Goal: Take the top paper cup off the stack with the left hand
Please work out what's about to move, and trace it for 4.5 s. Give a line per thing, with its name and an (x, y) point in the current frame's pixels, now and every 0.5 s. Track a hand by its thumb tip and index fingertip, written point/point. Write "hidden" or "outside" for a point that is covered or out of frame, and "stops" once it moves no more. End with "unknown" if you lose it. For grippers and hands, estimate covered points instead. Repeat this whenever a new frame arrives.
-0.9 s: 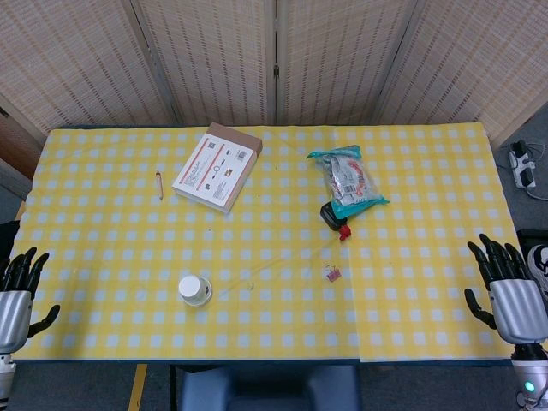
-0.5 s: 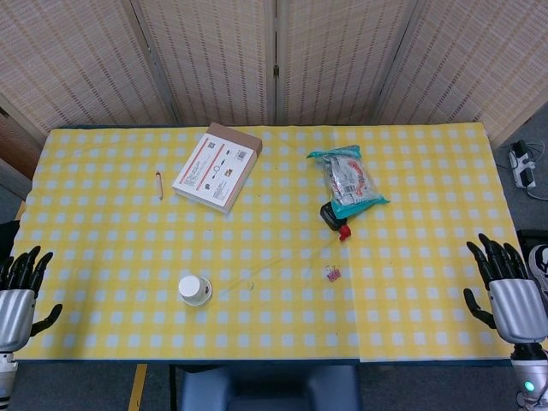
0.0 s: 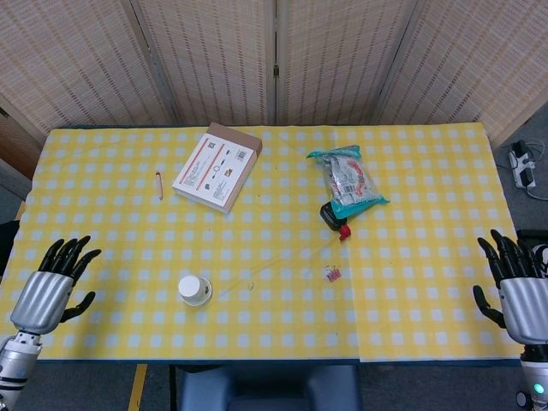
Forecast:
white paper cup: (195, 289) (195, 289) (195, 289) (195, 289) (195, 289) (196, 289) (193, 284) (179, 273) (157, 272) (154, 283)
left robot hand: (93, 293)/(100, 251) (146, 304)/(170, 265) (173, 304)/(200, 270) (179, 300)/(202, 273) (182, 298)/(202, 274) (183, 296)/(201, 276) (180, 293)/(198, 272) (165, 284)/(181, 260) (143, 283)/(157, 258) (141, 292)/(155, 268)

